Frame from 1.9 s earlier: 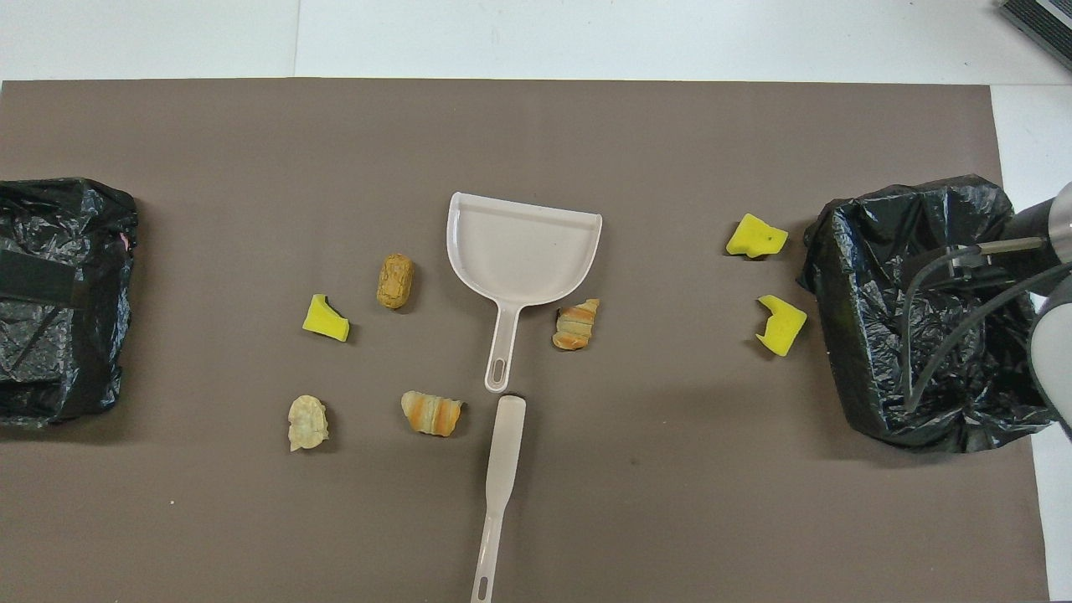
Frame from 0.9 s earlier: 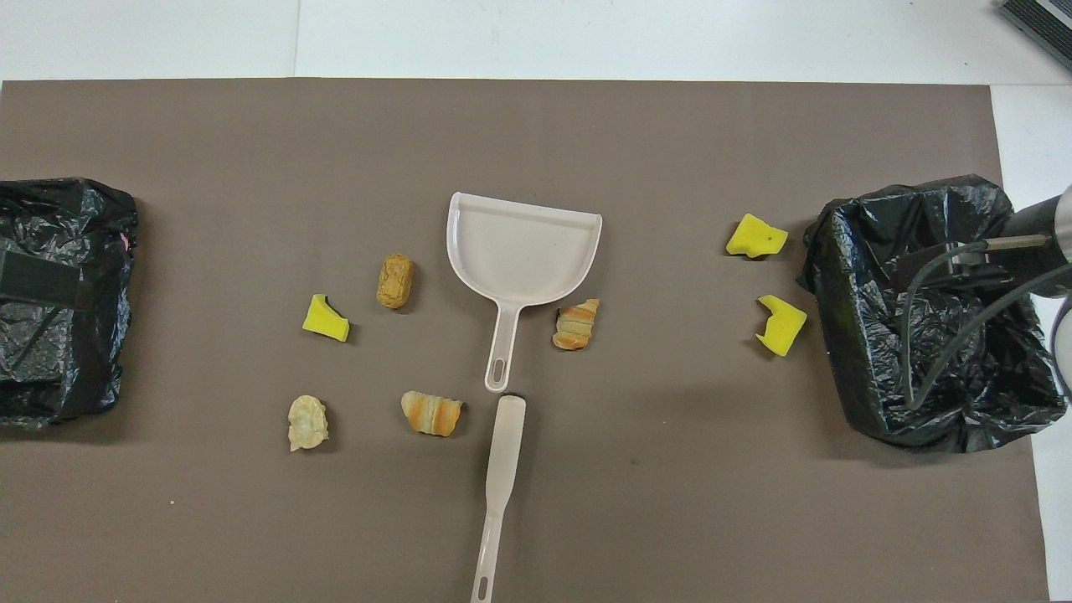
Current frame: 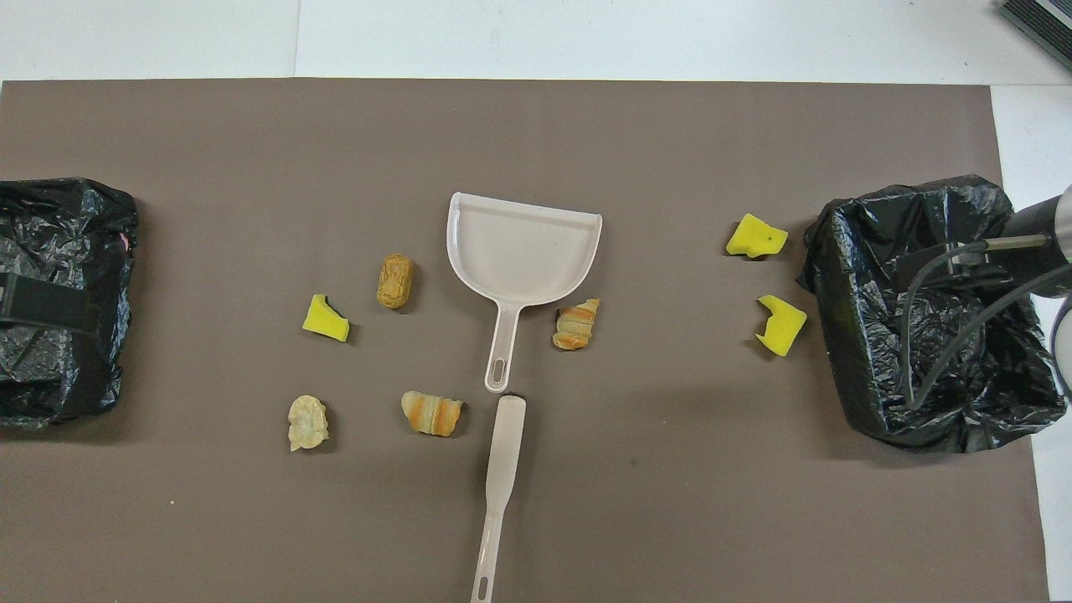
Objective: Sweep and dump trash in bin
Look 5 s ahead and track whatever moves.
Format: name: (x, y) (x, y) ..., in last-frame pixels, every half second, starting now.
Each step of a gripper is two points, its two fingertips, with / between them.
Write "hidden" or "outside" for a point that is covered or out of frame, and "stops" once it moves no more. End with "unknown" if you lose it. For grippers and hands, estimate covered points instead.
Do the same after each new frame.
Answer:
beige hand brush: (498, 492) (498, 492) (498, 492) (498, 492) (498, 492) (498, 492) (498, 492) (498, 492) (443, 478) (400, 454) (382, 432)
striped croissant piece: (432, 412) (432, 412) (432, 412) (432, 412) (432, 412) (432, 412) (432, 412) (432, 412) (398, 412) (368, 408) hidden
robot's left gripper: (82, 317)/outside (106, 324)/outside (180, 353)/(76, 335) (341, 442)/(258, 412) (468, 512)/(396, 489) (520, 551)/(457, 533) (510, 550)/(463, 538) (495, 545)/(477, 541) (454, 527)/(436, 526) (400, 499)/(381, 501) (394, 463)/(375, 465)
robot's right gripper: (984, 277)/(899, 280) (984, 277)/(899, 280) (984, 277)/(899, 280) (984, 277)/(899, 280) (977, 279)/(893, 283) (971, 293)/(887, 297) (969, 296)/(885, 300) (960, 291)/(876, 297) (862, 285)/(783, 292) (709, 278)/(638, 273) (587, 306)/(522, 292)

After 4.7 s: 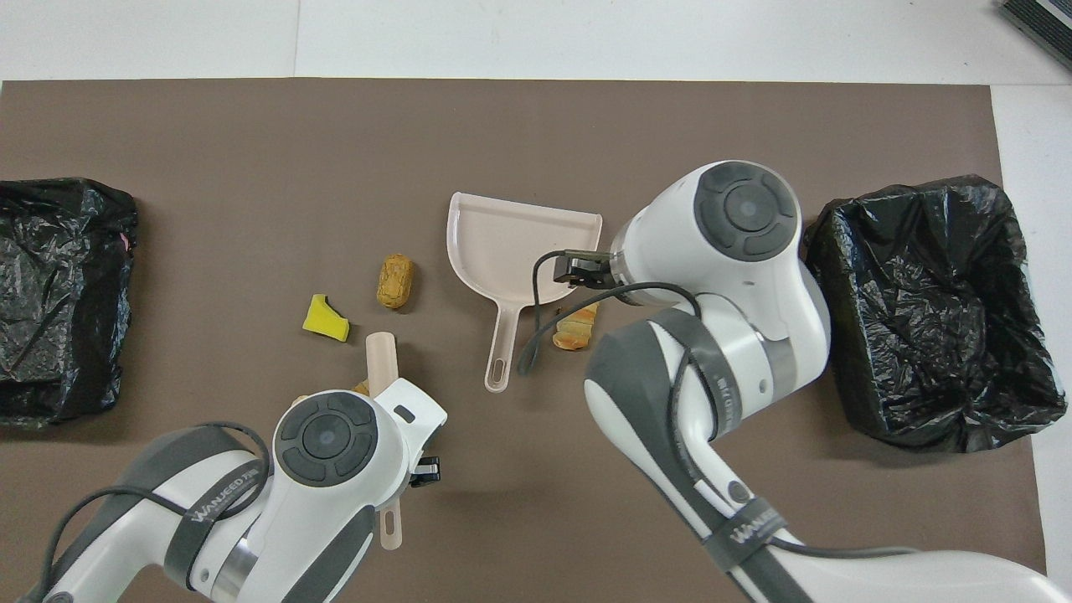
beige dustpan: (521, 268) (521, 268) (521, 268) (519, 270) (516, 273) (516, 273) (528, 270) (556, 269) (615, 280) (649, 296) (667, 322)
beige hand brush: (385, 439) (379, 426) (374, 414) (349, 360) (327, 297) (322, 277) (319, 275) (319, 275) (330, 284) (335, 288) (337, 290)
robot's left gripper: (399, 479)/(380, 481) (389, 458)/(370, 460) (385, 455)/(366, 456) (355, 398)/(336, 400) (334, 329)/(315, 330) (324, 323)/(305, 322) (309, 320)/(290, 318) (317, 319)/(299, 316) (324, 324)/(306, 322) stops
robot's right gripper: (639, 290)/(572, 279) (562, 320)/(498, 306) (546, 328)/(486, 317) (546, 344)/(502, 338) (544, 346)/(509, 344) (545, 343)/(510, 346) (544, 349)/(525, 354) (624, 330)/(606, 342) (708, 316)/(697, 336) (755, 284)/(754, 307) (766, 288)/(769, 310)

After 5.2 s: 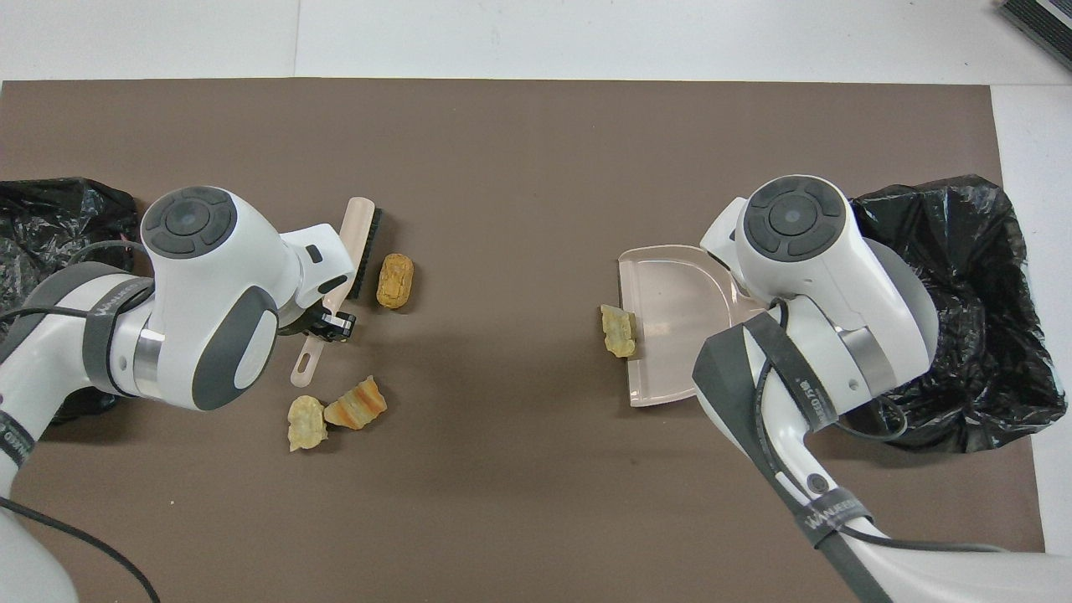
beige dustpan: (690, 325) (655, 327) (600, 335) (582, 340) (581, 342) (580, 340) (577, 340) (570, 341) (564, 342) (540, 340) (528, 340)
beige hand brush: (337, 290) (337, 290) (337, 291) (391, 344) (475, 388) (456, 401) (354, 425) (301, 453) (276, 471) (346, 442) (435, 413)
golden brown nugget: (395, 280) (395, 280) (395, 280) (445, 304) (524, 318) (532, 318) (530, 318) (523, 319) (518, 320) (495, 317) (490, 318)
striped croissant piece: (618, 330) (581, 332) (528, 337) (508, 342) (543, 356) (546, 356) (542, 357) (535, 357) (530, 357) (505, 357) (539, 346)
striped croissant piece: (357, 404) (357, 404) (357, 404) (357, 404) hidden hidden hidden hidden (357, 404) (397, 388) (484, 377)
pale bread piece: (306, 422) (306, 422) (306, 422) hidden hidden hidden hidden hidden (308, 422) hidden (462, 352)
yellow sponge scrap: hidden hidden hidden hidden (325, 318) (325, 318) hidden hidden (327, 340) (336, 328) (362, 302)
robot's left gripper: (328, 331)/(311, 327) (327, 331)/(310, 327) (326, 334)/(310, 330) (379, 383)/(363, 377) (477, 430)/(460, 427) (491, 437)/(473, 436) (367, 464)/(347, 467) (300, 490)/(280, 499) (296, 508)/(277, 517) (372, 474)/(356, 484) (462, 442)/(446, 449)
robot's right gripper: (786, 290)/(789, 311) (746, 298)/(749, 320) (687, 313)/(689, 335) (668, 316)/(671, 337) (671, 316)/(674, 336) (672, 316)/(674, 336) (667, 309)/(671, 329) (655, 309)/(659, 329) (655, 309)/(658, 329) (628, 312)/(631, 332) (618, 314)/(621, 334)

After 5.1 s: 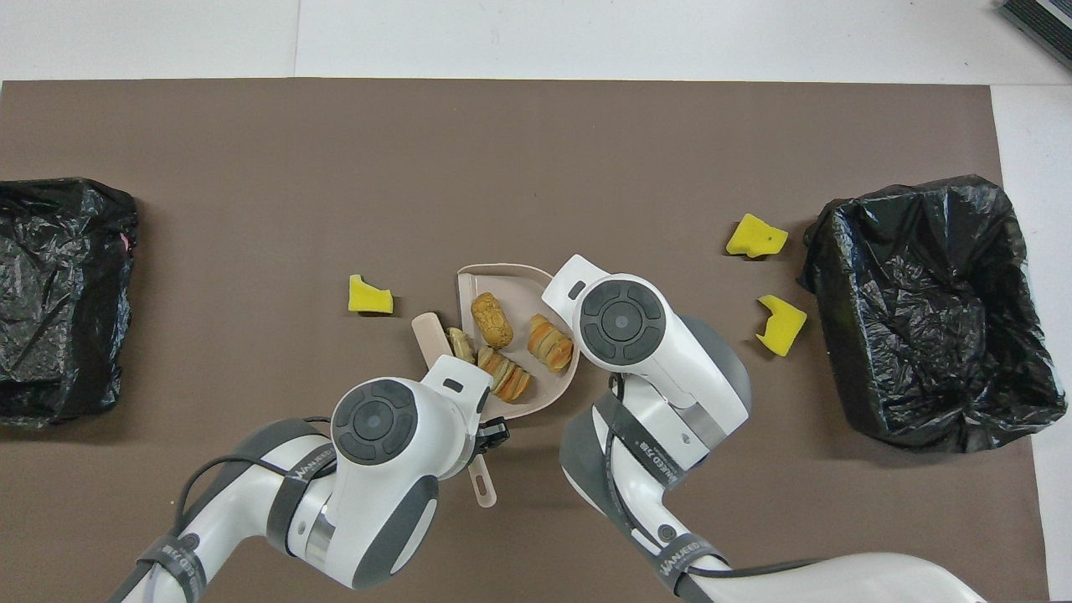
beige dustpan: (526, 340) (526, 340) (529, 333) (529, 328) (544, 338) (540, 337) (538, 335) (546, 332) (559, 321) (588, 298) (670, 263)
beige hand brush: (454, 407) (473, 421) (464, 442) (369, 380) (300, 343) (362, 370) (444, 419) (470, 451) (460, 478) (473, 525) (482, 523)
golden brown nugget: (491, 318) (497, 316) (501, 310) (503, 302) (517, 311) (513, 310) (519, 302) (529, 298) (542, 287) (570, 263) (654, 227)
striped croissant piece: (549, 343) (549, 341) (549, 335) (548, 333) (562, 343) (559, 342) (555, 330) (569, 325) (582, 312) (610, 291) (696, 260)
striped croissant piece: (504, 375) (520, 374) (526, 370) (521, 365) (534, 375) (530, 374) (547, 361) (560, 357) (572, 346) (601, 328) (685, 298)
pale bread piece: (462, 352) (483, 349) (486, 345) (484, 338) (499, 348) (495, 347) (509, 336) (512, 335) (517, 324) (543, 303) (625, 267)
yellow sponge scrap: (369, 296) (369, 296) (369, 296) (369, 296) (369, 296) (417, 318) (499, 359) (517, 371) (521, 362) (545, 344) (625, 312)
robot's left gripper: (481, 443)/(465, 449) (501, 459)/(484, 463) (485, 482)/(467, 486) (388, 420)/(369, 425) (299, 385)/(281, 385) (351, 410)/(334, 406) (441, 461)/(423, 457) (475, 494)/(457, 492) (468, 526)/(448, 527) (484, 588)/(465, 590) (493, 576)/(475, 578)
robot's right gripper: (618, 314)/(620, 334) (618, 314)/(620, 334) (619, 314)/(620, 334) (620, 315)/(620, 336) (635, 326)/(635, 346) (632, 323)/(631, 344) (627, 320)/(627, 341) (638, 314)/(639, 334) (651, 303)/(652, 324) (685, 285)/(685, 306) (781, 259)/(780, 282)

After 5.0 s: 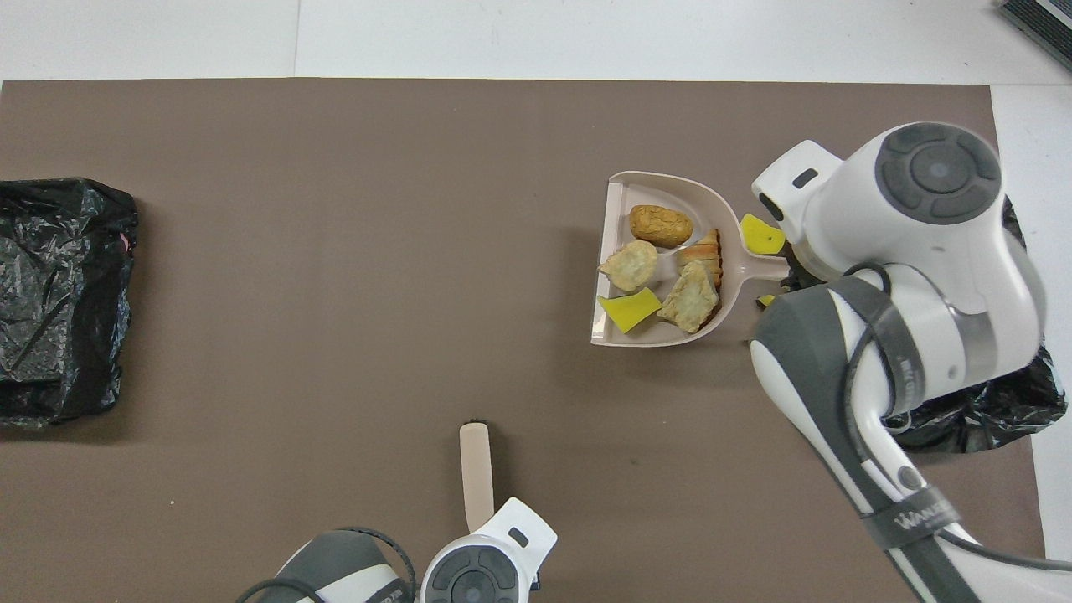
beige dustpan: (675, 261) (797, 264) (931, 293) (1026, 312) (1057, 312) (1051, 304) (999, 280) (910, 245) (782, 207) (628, 228) (548, 233)
golden brown nugget: (660, 224) (770, 224) (892, 250) (978, 265) (934, 273) (876, 278) hidden hidden (876, 278) stops
striped croissant piece: (702, 258) (813, 257) (941, 279) (1032, 294) (1005, 301) (939, 320) (924, 333) stops
striped croissant piece: (690, 296) (813, 298) (952, 320) (1020, 328) (974, 309) (937, 293) hidden hidden hidden (943, 290) (943, 290)
pale bread piece: (630, 265) (741, 269) (871, 297) (937, 315) (923, 352) (903, 376) stops
yellow sponge scrap: (630, 310) (748, 314) (884, 342) (961, 352) (964, 335) hidden hidden (960, 322) hidden (960, 322) (960, 322)
robot's left gripper: (494, 577)/(476, 579) (498, 573)/(480, 574) (523, 551)/(464, 557) (503, 444)/(431, 450) (356, 344)/(266, 348) (186, 318)/(77, 318) (151, 299)/(42, 296) (132, 303)/(23, 299) stops
robot's right gripper: (788, 257)/(786, 280) (914, 239)/(914, 263) (1057, 261)/(1065, 286) outside outside outside outside (1061, 258)/(1053, 285) (896, 272)/(878, 292) (691, 314)/(670, 325) (578, 315)/(556, 319)

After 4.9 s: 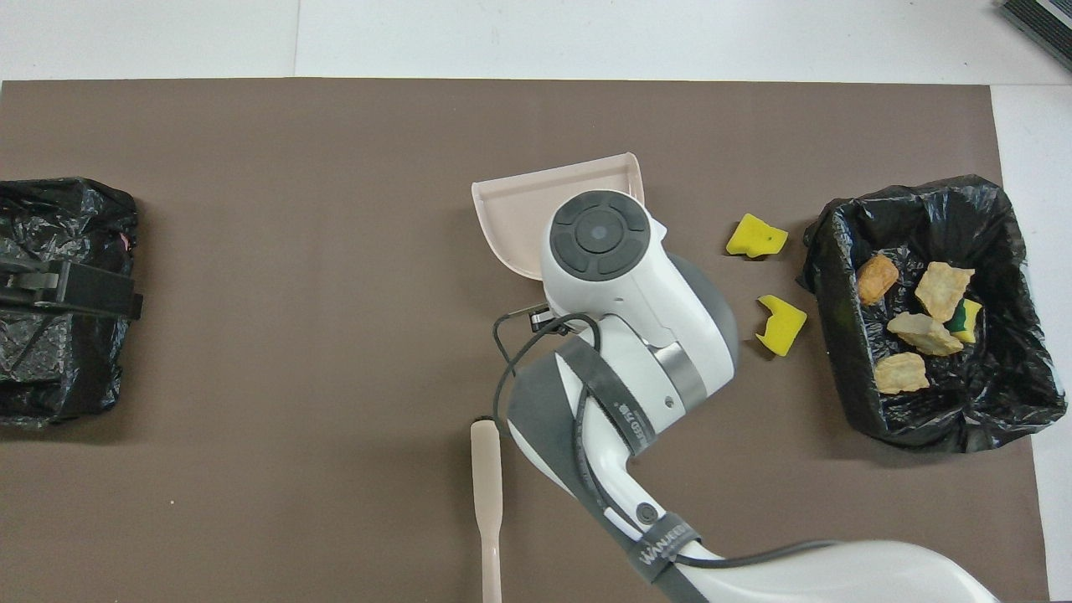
beige dustpan: (565, 231) (493, 240) (481, 245) stops
beige hand brush: (489, 519) (489, 519) (489, 519) (489, 519) hidden (490, 519) (496, 519) (528, 508) (617, 462) (723, 400) (799, 370)
robot's left gripper: (128, 306)/(18, 301) (128, 306)/(18, 301) (128, 306)/(18, 302) (128, 306)/(18, 302) (128, 306)/(18, 302) (152, 301)/(44, 295) (343, 279)/(257, 276) (454, 289)/(382, 292) (492, 293)/(428, 294) (517, 301)/(456, 300) (512, 299)/(464, 297)
robot's right gripper: (602, 318)/(580, 323) (505, 318)/(485, 320) (518, 301)/(473, 303) (524, 352)/(456, 354) (521, 470)/(453, 468) (527, 565)/(463, 564) (523, 574)/(492, 572) (521, 566)/(502, 563) (610, 518)/(591, 512) (718, 444)/(698, 440) (846, 401)/(826, 402)

